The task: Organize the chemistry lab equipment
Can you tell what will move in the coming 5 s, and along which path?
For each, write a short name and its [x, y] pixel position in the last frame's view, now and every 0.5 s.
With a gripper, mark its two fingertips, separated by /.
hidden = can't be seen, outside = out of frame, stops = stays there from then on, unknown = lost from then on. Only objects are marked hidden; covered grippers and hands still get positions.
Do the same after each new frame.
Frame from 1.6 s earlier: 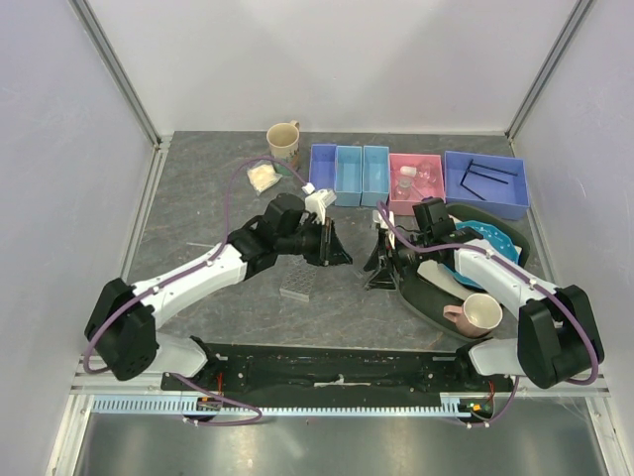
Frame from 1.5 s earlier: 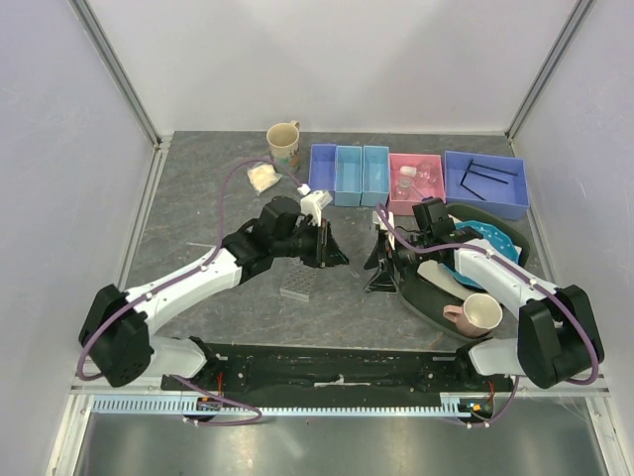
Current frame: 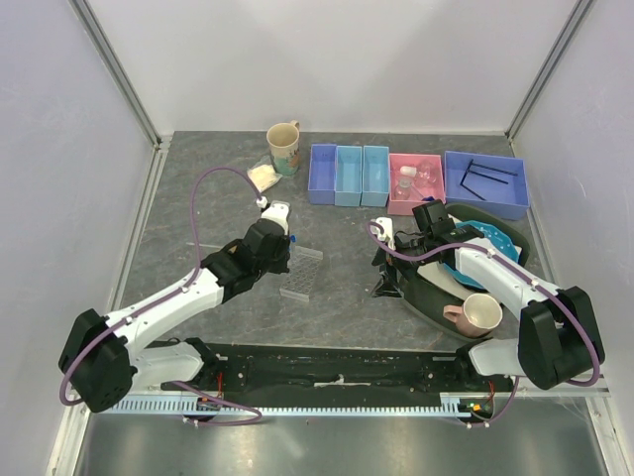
robot's left gripper: [285, 253]/[288, 254] [288, 251]/[291, 251] [288, 254]/[291, 255] [288, 259]/[292, 260] [275, 256]/[296, 261] [222, 233]/[251, 230] [216, 240]/[239, 248] [228, 250]/[237, 255] [222, 238]/[236, 243] [213, 243]/[227, 248] [220, 250]/[228, 252]

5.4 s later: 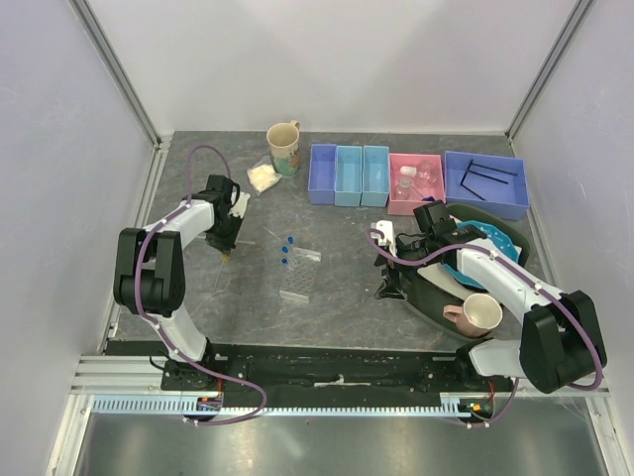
test tube brush with tan bristles: [223, 263] [226, 259] [228, 249] [235, 218] [279, 232] [303, 233] [327, 229] [363, 187] [372, 171] [372, 177] [374, 182]
robot's left gripper: [227, 252]/[228, 252] [229, 247]/[229, 247] [230, 239]/[230, 239] [230, 212]/[230, 212] [272, 215]/[272, 215] [310, 217]/[310, 217] [317, 217]/[318, 218] [233, 207]/[264, 209] [218, 229]/[253, 236] stops
robot's right gripper: [375, 295]/[374, 265] [375, 295]/[374, 265] [375, 295]/[374, 265] [380, 277]/[385, 246] [345, 251]/[348, 222] [324, 261]/[324, 245] [324, 252]/[324, 252] [362, 206]/[362, 206] [374, 191]/[374, 191] [376, 188]/[378, 188] [374, 186]/[380, 186]

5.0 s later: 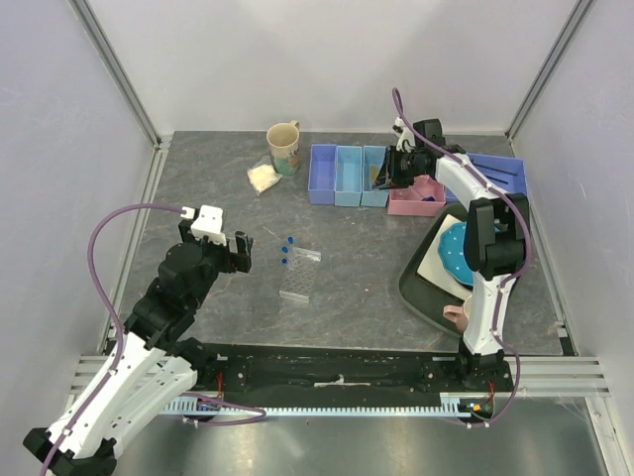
clear glass pipette: [228, 237] [228, 237] [228, 237] [228, 237] [223, 237] [226, 232] [224, 230] [236, 219] [262, 192] [322, 178] [343, 170]
robot's left gripper: [217, 230]/[251, 237] [220, 234]/[253, 238] [225, 246]/[249, 228] [225, 244]/[240, 229] [231, 242]/[239, 234] [234, 238]/[235, 237] [228, 235]/[228, 235] [236, 227]/[236, 227] [264, 204]/[264, 204] [326, 189]/[326, 189] [344, 178]/[344, 178]
robot's right gripper: [374, 186]/[380, 187] [380, 188]/[396, 177] [386, 226]/[403, 206] stops

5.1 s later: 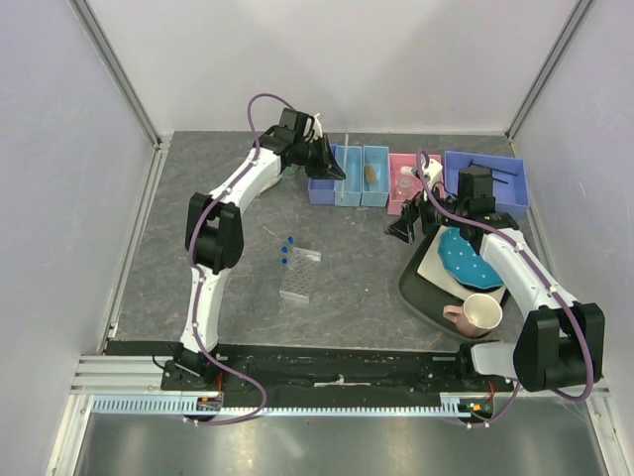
plastic bag with cream contents: [263, 177] hidden hidden hidden [263, 177] [263, 177] [263, 177] hidden hidden hidden [271, 234]
robot's left gripper: [345, 178]/[345, 178] [346, 189]/[346, 189] [347, 184]/[347, 184] [346, 187]/[349, 185] [339, 172]/[347, 168] [280, 163]/[296, 160] [256, 185]/[273, 188] [267, 184]/[278, 193] [266, 190]/[266, 190] [252, 187]/[252, 187] [275, 200]/[275, 200]
robot's right gripper: [385, 229]/[403, 210] [387, 228]/[405, 209] [388, 228]/[406, 209] [388, 229]/[406, 210] [389, 229]/[407, 210] [391, 229]/[409, 211] [393, 231]/[411, 213] [393, 233]/[411, 215] [393, 234]/[411, 216] [393, 235]/[410, 216] [394, 281]/[390, 250]

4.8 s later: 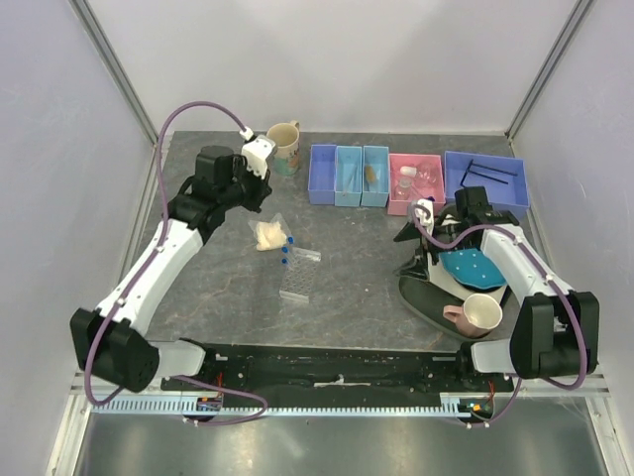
plastic bag with cream contents: [269, 233] [274, 235] [275, 235] [271, 230] [291, 217] [331, 210] [355, 221] [361, 222] [362, 208] [331, 176] [325, 177]
robot's left gripper: [271, 190]/[271, 190] [258, 222]/[276, 227] [248, 240]/[269, 232] [264, 241]/[264, 241] [264, 209]/[264, 209] [322, 215]/[322, 215] [344, 228]/[344, 228] [348, 230]/[350, 230] [240, 199]/[274, 204] [224, 224]/[258, 232] [223, 225]/[257, 233]
robot's right gripper: [394, 271]/[394, 240] [395, 287]/[388, 255] [390, 249]/[400, 223] [388, 238]/[400, 214] [383, 249]/[390, 226] [373, 237]/[379, 220] [365, 235]/[371, 223] [368, 230]/[368, 230] [371, 218]/[371, 218] [337, 178]/[337, 178] [331, 171]/[337, 169]

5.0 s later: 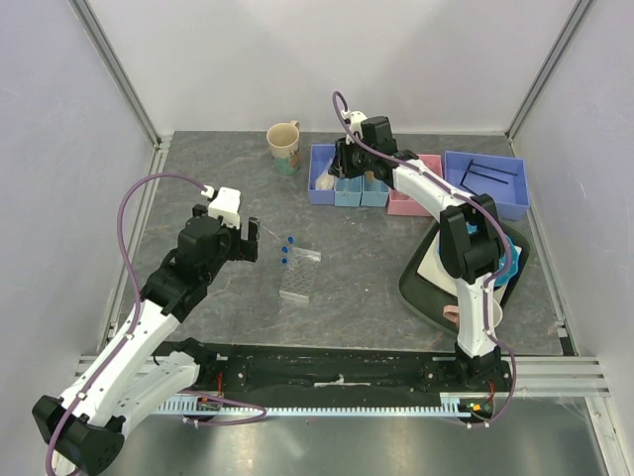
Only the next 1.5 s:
robot's left gripper: [223, 225]/[257, 233] [218, 223]/[253, 231] [223, 191]/[255, 195] [220, 195]/[252, 201]
robot's right gripper: [330, 171]/[337, 169] [349, 164]/[375, 145] [440, 135]/[482, 131] [445, 143]/[488, 138]

